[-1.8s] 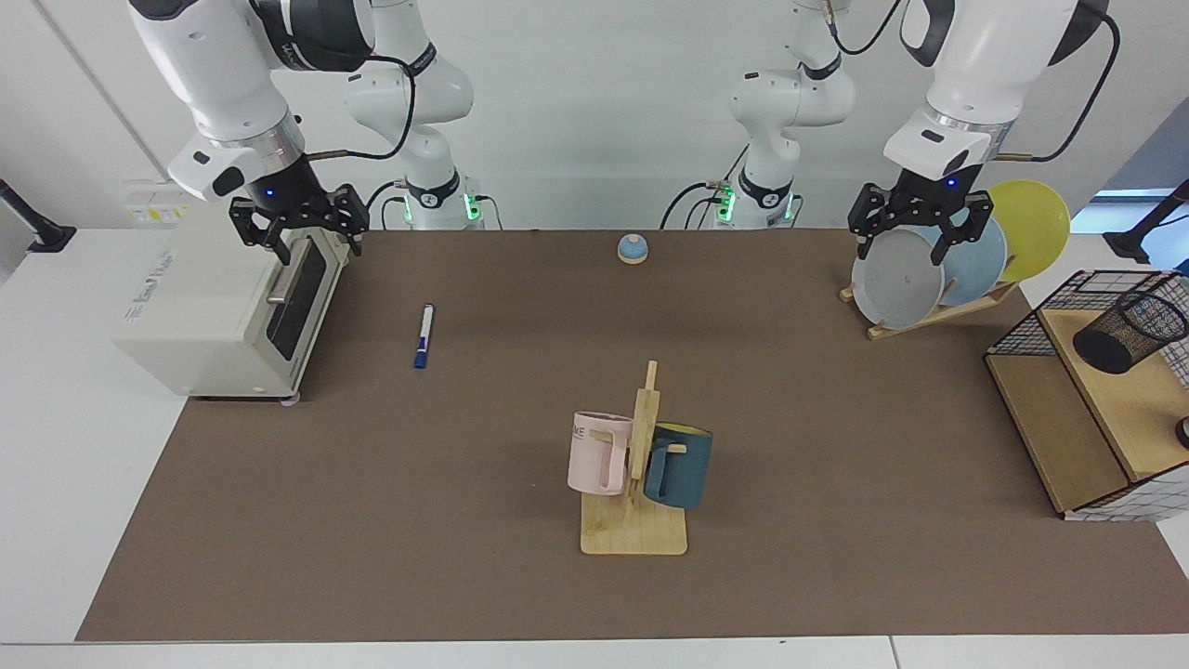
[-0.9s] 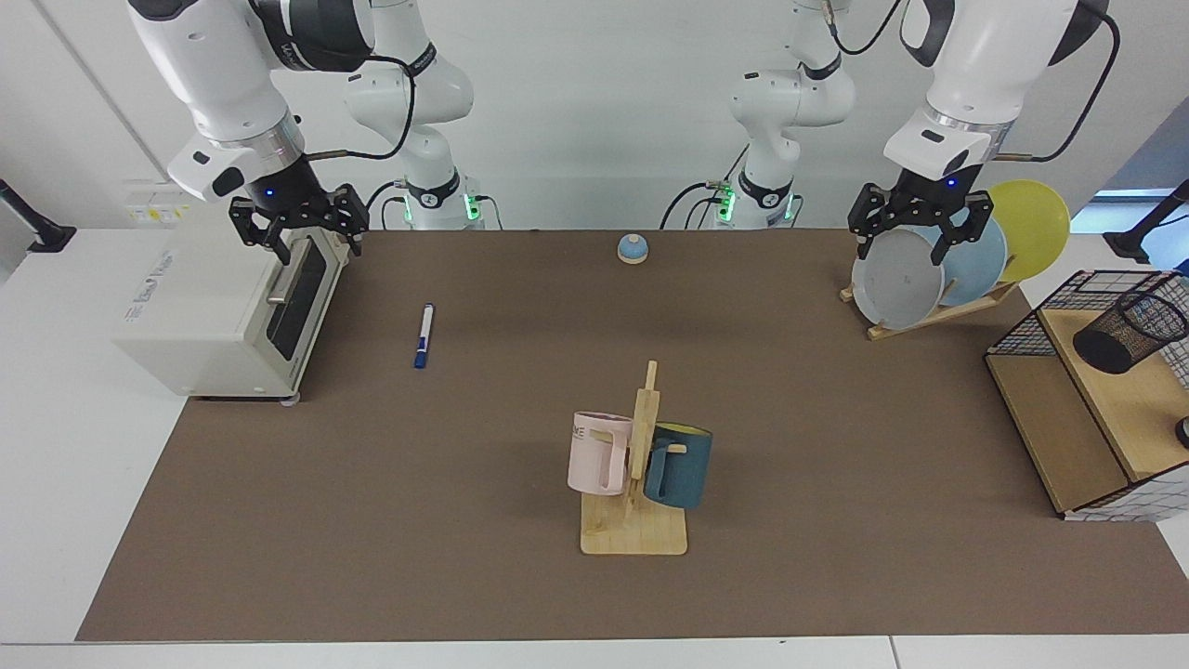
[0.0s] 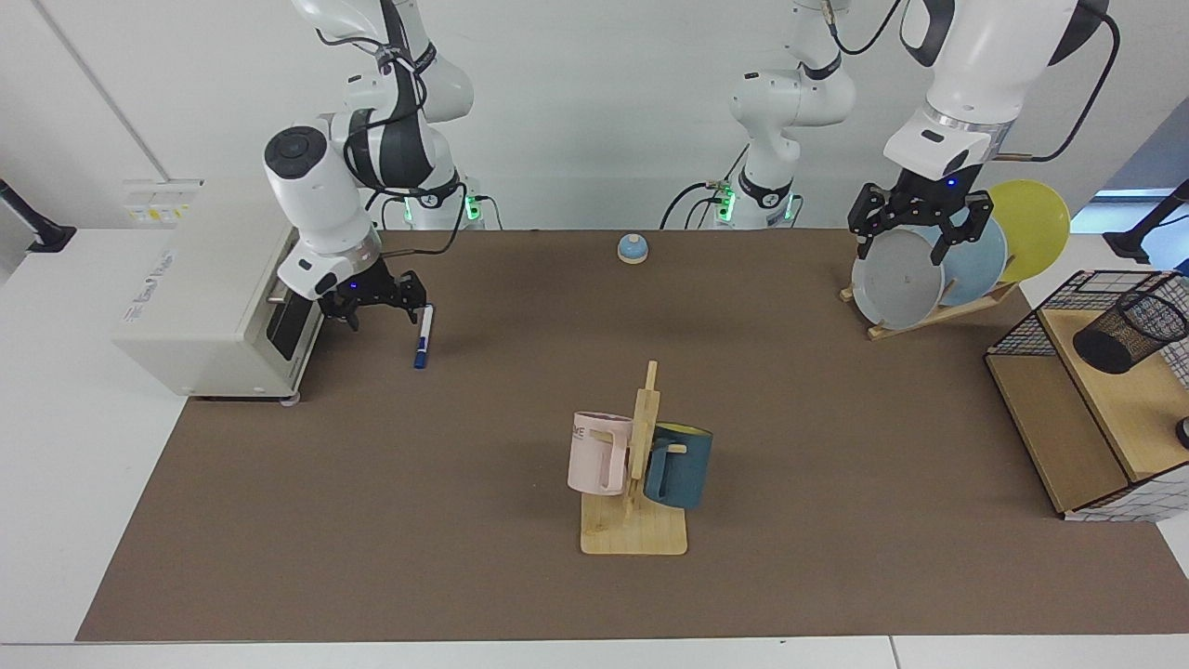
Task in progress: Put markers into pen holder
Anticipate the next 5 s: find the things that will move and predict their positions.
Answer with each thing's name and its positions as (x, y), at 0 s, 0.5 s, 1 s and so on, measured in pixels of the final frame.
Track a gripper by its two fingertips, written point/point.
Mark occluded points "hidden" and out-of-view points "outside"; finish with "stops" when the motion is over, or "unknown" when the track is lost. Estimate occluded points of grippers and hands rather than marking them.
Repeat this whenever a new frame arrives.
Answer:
white marker with blue cap: (424, 334) (424, 334) (424, 334) (424, 334) (420, 334) (436, 329) (471, 322) (551, 303) (586, 293) (656, 279) (682, 273)
robot's left gripper: (864, 256)/(933, 261) (862, 253)/(930, 258) (857, 246)/(924, 251) (843, 235)/(909, 242) (835, 236)/(901, 244) (835, 238)/(900, 246) (820, 235)/(883, 253) (783, 224)/(836, 257) (757, 230)/(790, 272) (727, 233)/(742, 273) (710, 235)/(717, 274)
robot's right gripper: (356, 326)/(410, 319) (382, 341)/(431, 336) (389, 352)/(436, 350) (398, 355)/(433, 355) (413, 357)/(421, 357) (424, 351)/(432, 351) (466, 343)/(473, 345) (525, 327)/(531, 331) (599, 307)/(603, 313) (634, 303)/(636, 310) (657, 294)/(659, 301)

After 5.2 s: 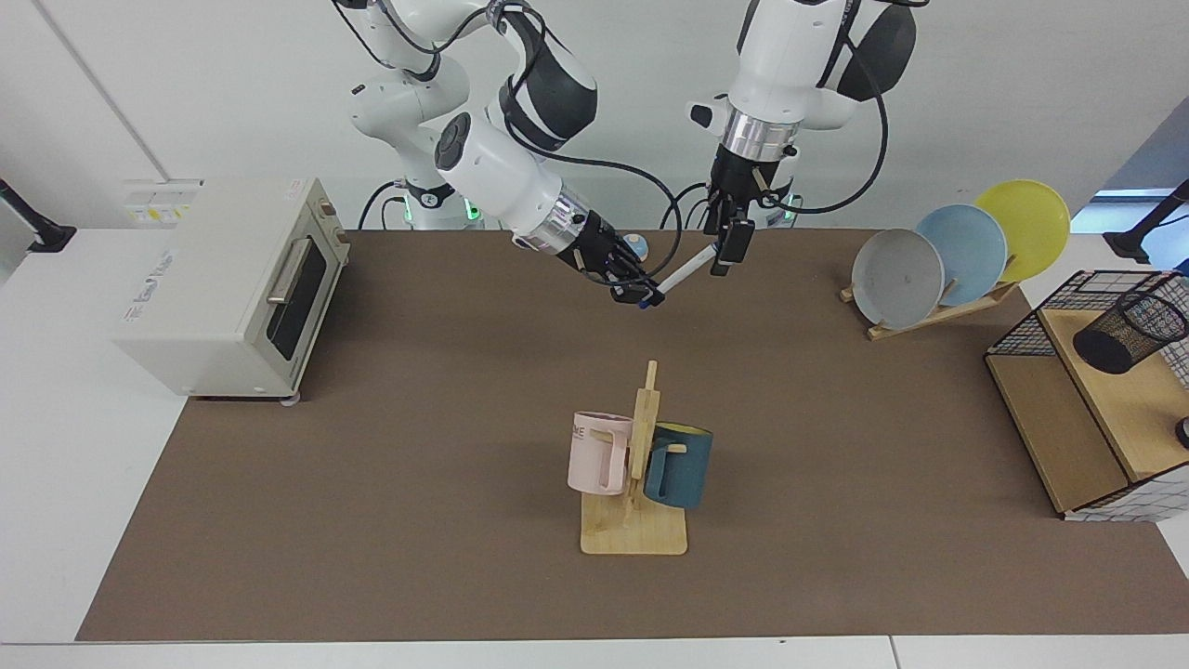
white marker with blue cap: (682, 273) (682, 273) (679, 274) (718, 274) (887, 268) (1019, 255) (1129, 273) (1182, 301) hidden (1178, 281) (1124, 316)
robot's left gripper: (704, 241)/(710, 273) (703, 261)/(704, 269) (698, 258)/(699, 266) (771, 257)/(774, 266) (912, 245)/(917, 254) (1052, 221)/(1061, 230) (1166, 238)/(1174, 248) outside outside outside (1186, 252)/outside
robot's right gripper: (657, 294)/(659, 301) (659, 293)/(661, 300) (654, 285)/(660, 308) (616, 286)/(642, 316) (533, 291)/(577, 311) (429, 294)/(480, 306) (345, 290)/(401, 293) (291, 251)/(353, 246) (261, 246)/(326, 242) (269, 246)/(334, 241) (271, 246)/(336, 241)

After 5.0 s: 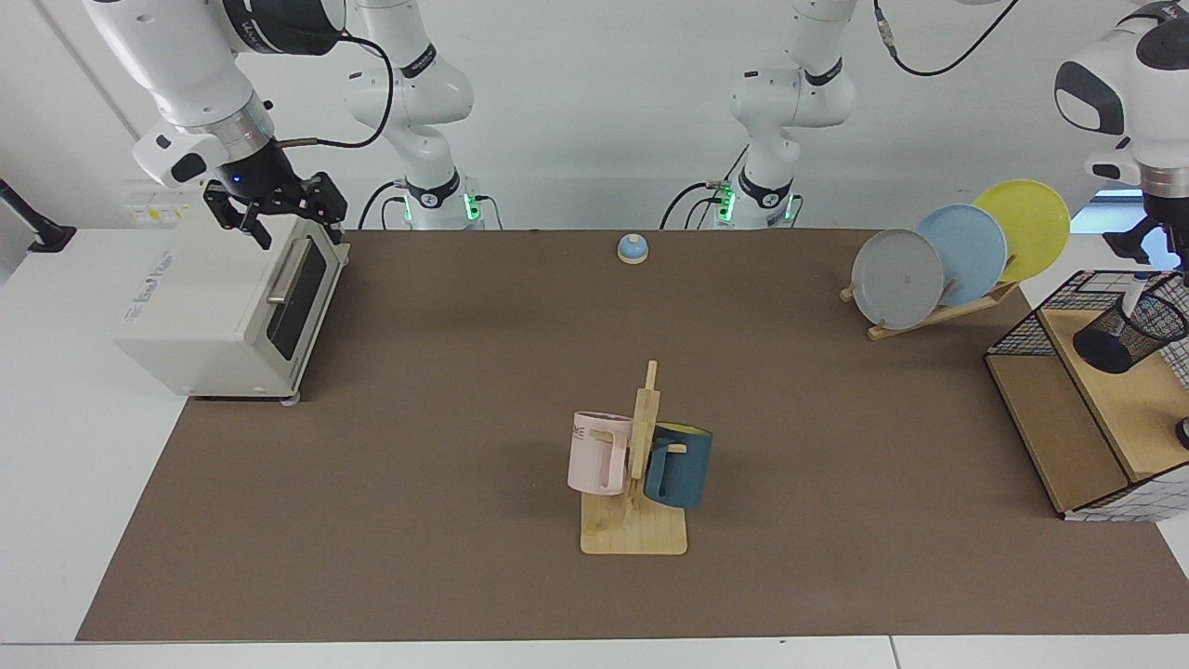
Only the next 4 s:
robot's left gripper: outside (1099, 262)/(1125, 310) (1004, 265)/(1033, 313) (878, 274)/(925, 313) (830, 278)/(890, 296) (857, 243)/(925, 260) (855, 240)/(921, 246) (835, 241)/(899, 243) (842, 240)/(905, 242)

